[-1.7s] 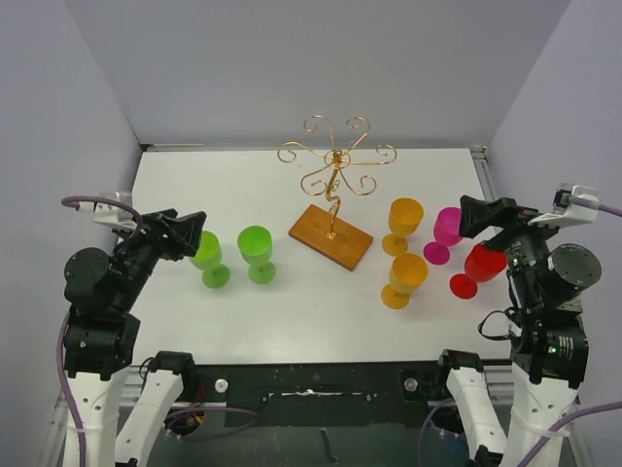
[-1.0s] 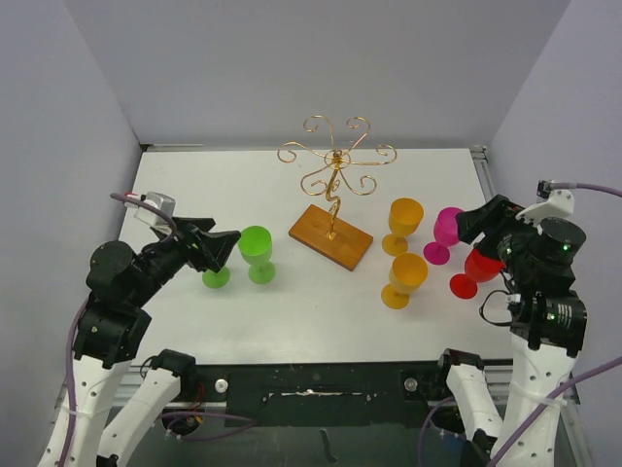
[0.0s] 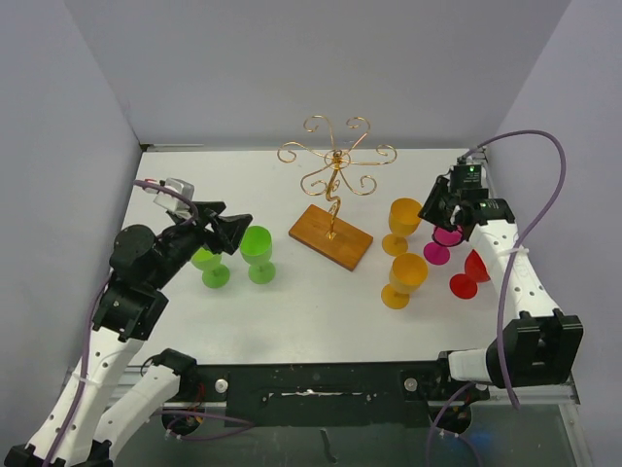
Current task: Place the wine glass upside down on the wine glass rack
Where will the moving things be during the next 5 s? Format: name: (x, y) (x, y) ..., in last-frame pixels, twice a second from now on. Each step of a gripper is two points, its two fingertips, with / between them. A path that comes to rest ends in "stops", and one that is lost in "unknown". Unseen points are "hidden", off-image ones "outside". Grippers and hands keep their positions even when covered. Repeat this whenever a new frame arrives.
orange wine glass: (403, 224) (404, 219) (404, 214) (418, 174) (397, 136) (319, 132) (275, 147) (267, 152) (256, 162) (248, 169) (243, 171)
robot's left gripper: (227, 203)/(249, 213) (226, 203)/(249, 212) (224, 201)/(246, 211) (226, 202)/(248, 213) (233, 193)/(252, 202) (226, 173)/(237, 171) (227, 161)/(222, 153) (232, 155)/(228, 150) (230, 155)/(226, 149) (225, 154)/(222, 149) (220, 148)/(219, 147)
robot's right gripper: (422, 214)/(430, 218) (420, 217)/(423, 218) (422, 217)/(422, 217) (461, 178)/(461, 178) (444, 132)/(444, 132) (345, 131)/(345, 131) (315, 135)/(315, 135) (307, 145)/(307, 145) (297, 153)/(297, 153) (286, 160)/(286, 160) (283, 167)/(283, 167)

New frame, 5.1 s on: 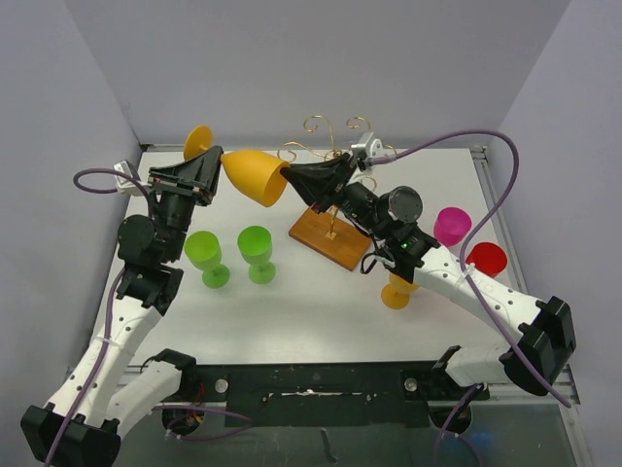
orange wine glass: (243, 171) (237, 176) (230, 181) (233, 185) (250, 190) (272, 194) (281, 197) (281, 198) (278, 199) (285, 192) (293, 186)
robot's left gripper: (220, 148)/(218, 146) (219, 146)/(219, 146) (210, 150)/(210, 150) (215, 158)/(216, 158) (254, 165)/(255, 165) (280, 174)/(280, 174) (289, 178)/(289, 178) (288, 179)/(288, 179) (284, 181)/(284, 181) (270, 180)/(278, 190) (234, 183)/(250, 192)
robot's right gripper: (283, 168)/(283, 168) (280, 176)/(281, 175) (299, 190)/(312, 177) (333, 193)/(352, 181) (347, 191)/(367, 181) (345, 192)/(364, 183) (329, 181)/(349, 171) (289, 160)/(308, 157) (278, 171)/(283, 171) (281, 166)/(282, 166) (283, 169)/(283, 169)

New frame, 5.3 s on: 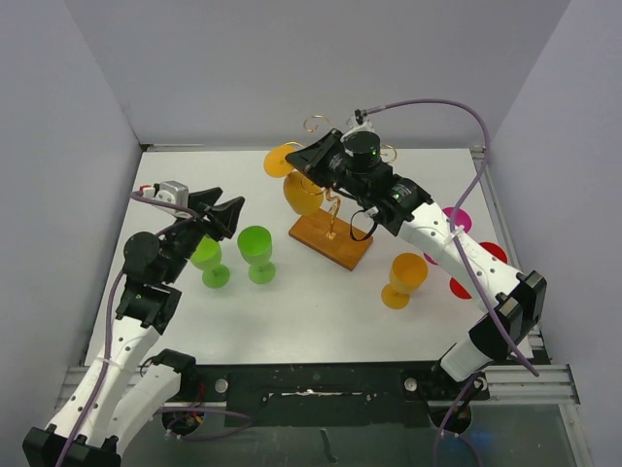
orange wine glass: (297, 183) (303, 175) (305, 170) (306, 174) (311, 170) (309, 170) (299, 165) (294, 168) (303, 174) (298, 180) (290, 180)
robot's left gripper: (222, 189)/(240, 195) (217, 194)/(235, 200) (217, 194)/(235, 200) (222, 194)/(240, 197) (242, 173)/(250, 166) (256, 159)/(262, 151) (244, 161)/(251, 153) (231, 177)/(244, 170) (217, 187)/(234, 182) (216, 193)/(239, 192) (223, 194)/(247, 197)
robot's right gripper: (289, 157)/(290, 157) (293, 150)/(294, 150) (296, 146)/(296, 146) (301, 148)/(301, 148) (308, 145)/(308, 145) (306, 145)/(307, 145) (293, 140)/(293, 140) (284, 147)/(285, 147) (294, 144)/(296, 146) (298, 148)/(303, 151) (304, 150)/(318, 154)

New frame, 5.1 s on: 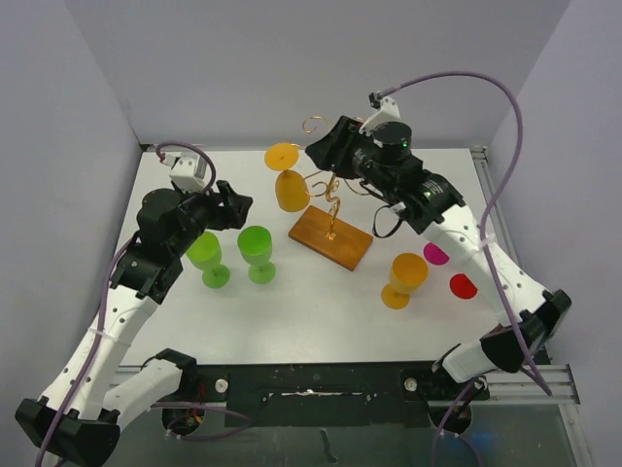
orange wine glass: (405, 279) (405, 279) (405, 279) (405, 279) (402, 278) (371, 266) (329, 239) (293, 205) (271, 194) (255, 186) (248, 190)
robot's left gripper: (225, 195)/(248, 197) (241, 201)/(266, 210) (243, 204)/(268, 213) (238, 206)/(263, 213) (237, 207)/(262, 214) (240, 210)/(263, 216) (227, 210)/(248, 216) (207, 204)/(228, 209) (190, 203)/(203, 199) (210, 197)/(214, 188) (221, 193)/(223, 183)
robot's right gripper: (309, 149)/(324, 153) (378, 198)/(395, 201) (386, 256)/(403, 260) (387, 263)/(396, 265) (391, 265)/(391, 265) (373, 257)/(373, 257) (343, 236)/(343, 236) (314, 214)/(314, 214) (280, 203)/(280, 203) (264, 204)/(264, 204) (260, 205)/(260, 205)

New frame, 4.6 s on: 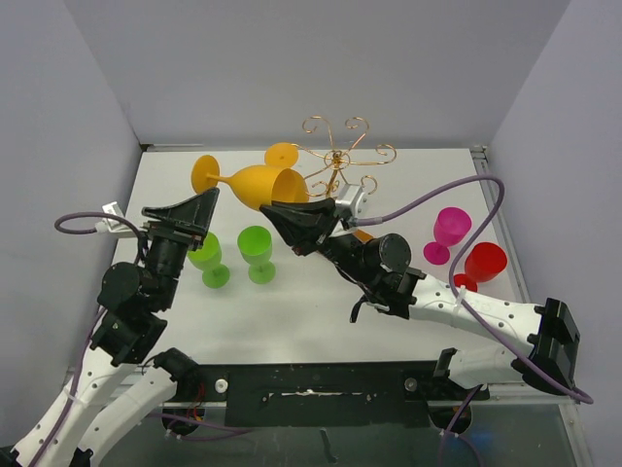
orange wine glass: (253, 185) (247, 191) (242, 196) (239, 200) (235, 202) (236, 210) (239, 217) (245, 223) (249, 227) (253, 232) (268, 211)
robot's left gripper: (213, 197)/(216, 187) (220, 192)/(222, 183) (213, 189)/(212, 181) (214, 188)/(214, 184) (209, 181)/(209, 180) (211, 185)/(211, 185) (228, 187)/(229, 188) (253, 205)/(254, 206) (260, 216)/(261, 217) (261, 218)/(262, 219) (245, 208)/(260, 224)
robot's right gripper: (264, 203)/(264, 203) (260, 205)/(260, 205) (257, 215)/(257, 215) (255, 220)/(255, 220) (253, 227)/(253, 226) (270, 241)/(283, 221) (292, 208)/(314, 193) (259, 208)/(276, 199) (259, 208)/(263, 208) (257, 213)/(258, 213) (257, 214)/(257, 214)

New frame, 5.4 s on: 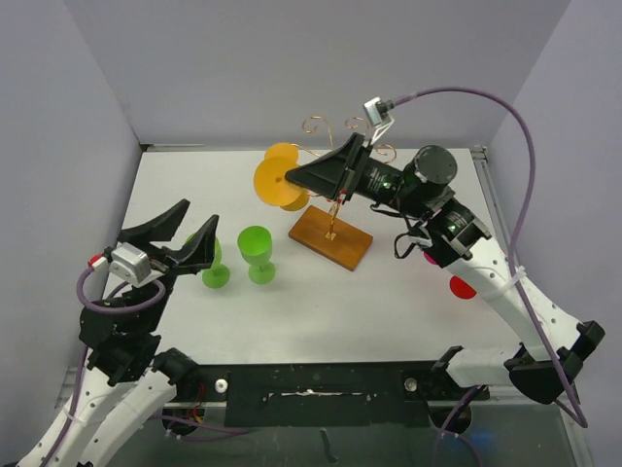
orange wine glass: (285, 186) (381, 104) (441, 105) (415, 138) (385, 149) (379, 155) (379, 160) (387, 165) (399, 166) (395, 168) (377, 171)
robot's left gripper: (192, 200)/(215, 211) (189, 196)/(211, 198) (207, 195)/(233, 200) (220, 200)/(244, 207) stops
robot's right gripper: (286, 173)/(286, 173) (395, 95)/(395, 95) (450, 93)/(450, 93) (418, 119)/(418, 119) (385, 130)/(385, 130) (376, 136)/(376, 136) (377, 141)/(377, 141) (384, 146)/(384, 146) (396, 146)/(396, 146) (394, 143)/(395, 143) (392, 141)/(398, 146)

